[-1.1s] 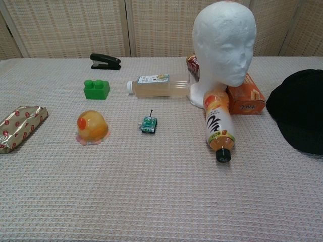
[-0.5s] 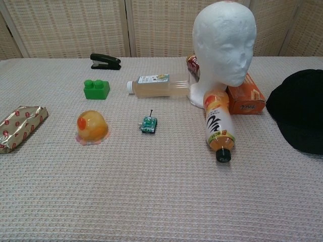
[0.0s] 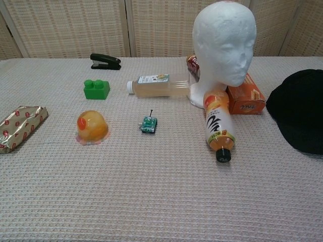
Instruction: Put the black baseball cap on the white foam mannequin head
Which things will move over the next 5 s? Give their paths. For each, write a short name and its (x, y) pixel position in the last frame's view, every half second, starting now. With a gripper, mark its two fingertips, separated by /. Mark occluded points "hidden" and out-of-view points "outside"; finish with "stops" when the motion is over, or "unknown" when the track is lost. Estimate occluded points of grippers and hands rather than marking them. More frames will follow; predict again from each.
black baseball cap: (306, 111) (306, 111) (306, 111) (306, 111) (307, 106) (312, 86) (316, 66) (296, 28) (252, 3) (218, 3) (224, 10)

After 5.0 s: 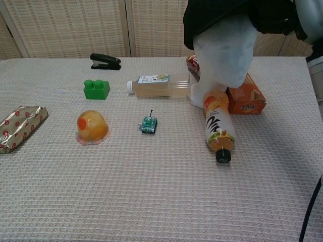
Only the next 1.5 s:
black baseball cap: (224, 10) (227, 27) (229, 30) (229, 30)
robot gripper: (250, 1)/(250, 7) (265, 15)/(254, 42) (284, 0)/(260, 57) outside

